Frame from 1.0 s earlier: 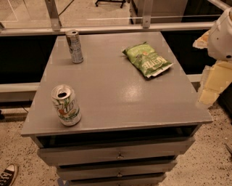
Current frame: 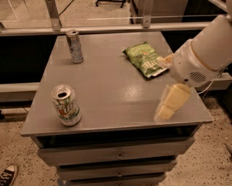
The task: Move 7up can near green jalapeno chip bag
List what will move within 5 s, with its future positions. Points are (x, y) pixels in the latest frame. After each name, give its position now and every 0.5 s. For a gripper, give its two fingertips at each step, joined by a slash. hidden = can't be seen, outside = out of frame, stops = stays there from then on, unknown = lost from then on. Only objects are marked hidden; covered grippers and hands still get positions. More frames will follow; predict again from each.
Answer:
7up can: (66, 105) (66, 105) (66, 105) (66, 105) (71, 99) (86, 86) (118, 66) (122, 63) (142, 59) (171, 60) (182, 63)
robot gripper with yellow fingers: (158, 119)/(159, 63) (112, 123)/(118, 74) (82, 124)/(91, 77) (63, 126)/(73, 82) (62, 114)/(71, 85) (77, 97)/(85, 78) (111, 77)/(119, 57) (115, 73)/(124, 54) (133, 69)/(144, 50) (161, 69)/(174, 52) (171, 70)/(184, 57)

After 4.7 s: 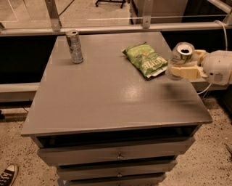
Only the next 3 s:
robot gripper with yellow fingers: (169, 70)/(182, 54) (172, 71)/(185, 58) (171, 70)/(184, 59) (169, 71)/(181, 59) (166, 74)/(179, 59) (169, 77)/(187, 54) (173, 80)/(195, 49)

